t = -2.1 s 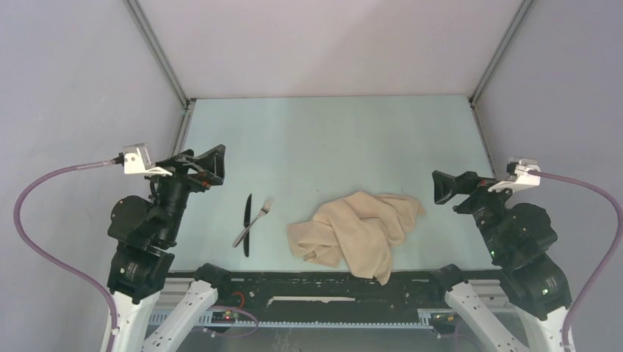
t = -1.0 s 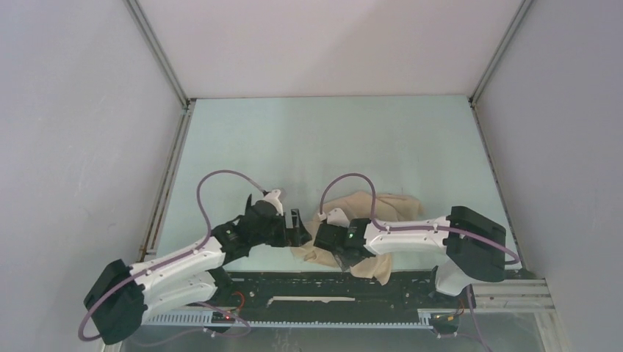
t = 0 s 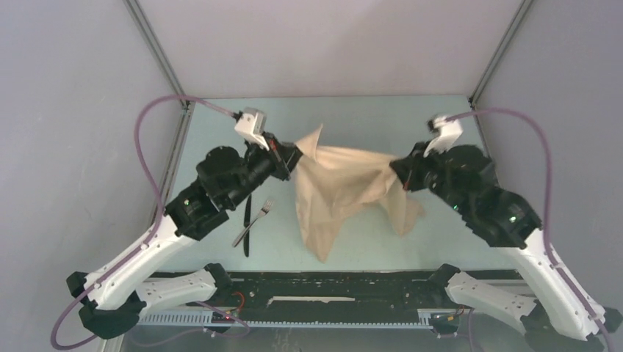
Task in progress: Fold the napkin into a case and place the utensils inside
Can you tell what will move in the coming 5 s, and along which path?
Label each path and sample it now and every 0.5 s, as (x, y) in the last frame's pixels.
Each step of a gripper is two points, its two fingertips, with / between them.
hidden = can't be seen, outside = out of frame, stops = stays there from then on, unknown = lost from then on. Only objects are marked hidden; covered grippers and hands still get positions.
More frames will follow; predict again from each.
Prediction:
beige cloth napkin: (349, 187) (353, 132) (346, 148) (339, 165) (335, 176) (335, 176) (335, 174) (343, 169) (361, 163) stops
robot's left gripper: (304, 145)/(304, 145) (315, 45)/(315, 45) (302, 86)/(302, 86) (256, 209)/(278, 203) (267, 210)/(289, 204) (281, 205)/(297, 201) (284, 194)/(300, 191) (280, 183)/(296, 176) (286, 149)/(304, 135) (293, 139)/(307, 123) (309, 115)/(314, 104)
robot's right gripper: (392, 162)/(392, 162) (400, 48)/(400, 48) (385, 88)/(385, 88) (368, 228)/(390, 230) (393, 189)/(413, 201) (396, 165)/(411, 174) (393, 151)/(399, 154) (404, 135)/(404, 135) (424, 133)/(433, 137) (416, 148)/(433, 159) (415, 152)/(431, 162)

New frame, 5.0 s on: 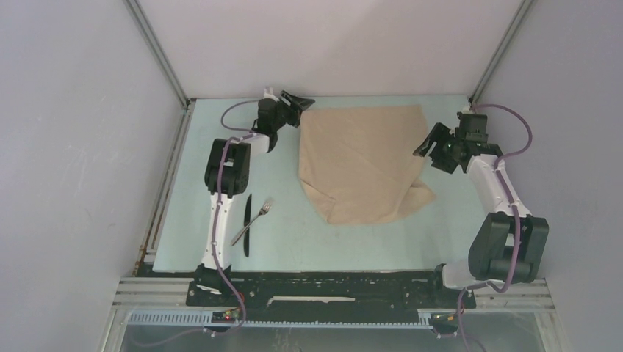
beige cloth napkin: (363, 163) (362, 159) (362, 159) (362, 159) (362, 159) (362, 159) (362, 159) (369, 165) (368, 172) (362, 180) (361, 181)
robot's left gripper: (309, 111)/(313, 100) (259, 114)/(269, 95) (303, 171)/(320, 163) (309, 187)/(331, 187) (310, 197)/(332, 199) (312, 194)/(333, 196) (315, 195)/(329, 197) (313, 201)/(316, 201) (296, 223)/(296, 223) (284, 221)/(300, 216) (298, 222)/(317, 218)
robot's right gripper: (414, 153)/(430, 164) (424, 163)/(443, 177) (435, 195)/(450, 209) (422, 201)/(438, 209) (430, 216)/(440, 221) (426, 195)/(444, 207) (422, 199)/(431, 203) (432, 221)/(432, 221) (437, 226)/(443, 234) (410, 195)/(427, 210) (401, 147)/(415, 161)

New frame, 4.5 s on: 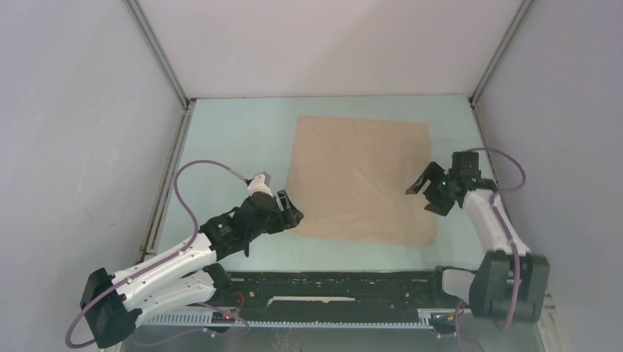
robot's left gripper: (284, 219)/(301, 214) (297, 222)/(317, 218) (298, 222)/(317, 219) (292, 223)/(313, 220) (285, 213)/(306, 212) (283, 212)/(304, 212) (282, 213)/(303, 213) (277, 217)/(298, 216) (266, 228)/(287, 220) (276, 237)/(289, 227) (276, 232)/(289, 221)
robot's right gripper: (407, 193)/(424, 207) (401, 142)/(415, 157) (412, 116)/(423, 132) (417, 108)/(428, 124) (425, 192)/(442, 211) (429, 240)/(442, 253) (426, 235)/(437, 247) (425, 235)/(434, 245) (427, 237)/(428, 238) (424, 238)/(424, 238) (423, 237)/(423, 237)

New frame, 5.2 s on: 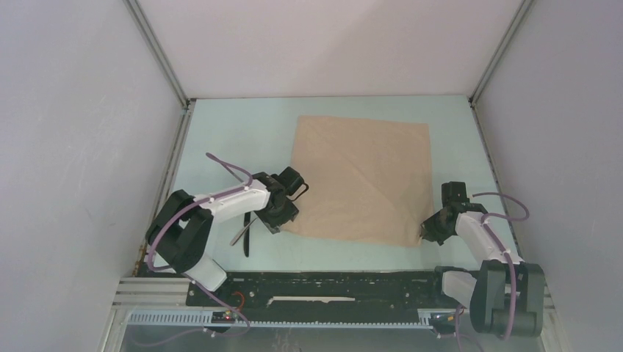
beige cloth napkin: (361, 181) (361, 181) (362, 181) (362, 181) (362, 181) (364, 175) (368, 160) (370, 169) (368, 189) (366, 176) (367, 172)
robot's left gripper: (278, 230)/(290, 220) (281, 229)/(288, 223) (286, 219)/(289, 216) (274, 232)/(287, 222) (276, 228)/(289, 218) (285, 224)/(285, 224) (290, 171)/(290, 171) (241, 117)/(241, 117) (292, 86)/(292, 86) (304, 116)/(304, 116) (307, 106)/(307, 106)
robot's right gripper: (423, 237)/(423, 237) (423, 237)/(423, 237) (425, 237)/(425, 237) (426, 239)/(426, 239) (426, 240)/(426, 240) (425, 240)/(425, 240) (431, 190)/(431, 190) (498, 180)/(498, 180) (460, 126)/(460, 126) (427, 127)/(427, 127) (426, 119)/(426, 119)

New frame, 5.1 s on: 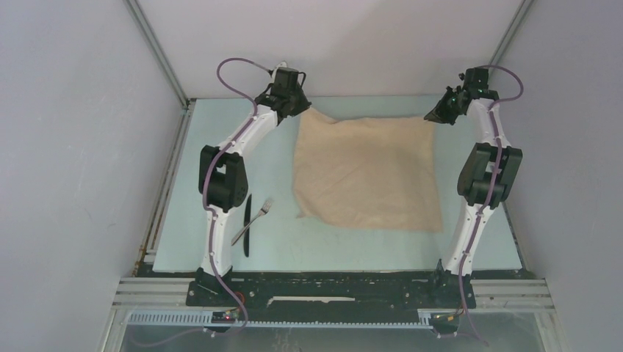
beige cloth napkin: (367, 172) (368, 168) (368, 174) (366, 189) stops
robot's left gripper: (308, 105)/(308, 105) (316, 96)/(316, 96) (310, 121)/(310, 121) (293, 199)/(293, 199) (296, 205)/(296, 205) (295, 208)/(295, 208) (293, 213)/(293, 213) (294, 214)/(294, 214) (294, 214)/(294, 214) (293, 216)/(293, 216) (286, 219)/(293, 217)
robot's right gripper: (428, 118)/(428, 118) (441, 114)/(441, 114) (429, 144)/(429, 144) (428, 200)/(428, 200) (432, 210)/(432, 210) (434, 210)/(434, 210) (433, 217)/(433, 217) (432, 218)/(432, 218) (433, 218)/(433, 218) (432, 219)/(432, 219) (434, 210)/(443, 221)

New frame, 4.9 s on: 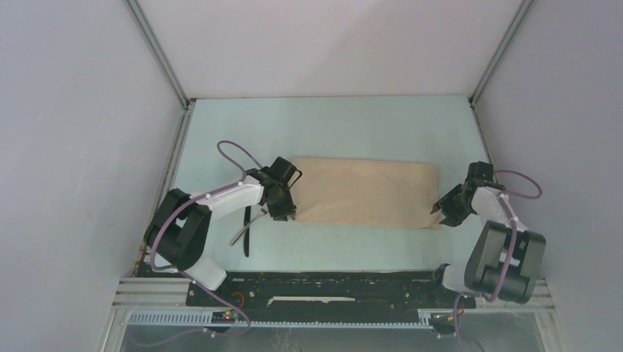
robot's left gripper: (288, 219)/(293, 217) (295, 210)/(311, 203) (294, 213)/(310, 207) (294, 213)/(310, 207) (294, 213)/(310, 207) (294, 213)/(310, 207) (294, 213)/(310, 207) (299, 187)/(316, 180) (303, 189)/(319, 180) (304, 178)/(319, 169) (311, 168)/(322, 155)
robot's right gripper: (433, 213)/(440, 221) (418, 194)/(436, 211) (420, 198)/(437, 216) (421, 203)/(438, 221) (412, 196)/(429, 214) (419, 194)/(436, 211) (420, 203)/(438, 220) (415, 186)/(433, 202) (414, 205)/(433, 222) (414, 205)/(433, 222) (399, 157)/(408, 171)

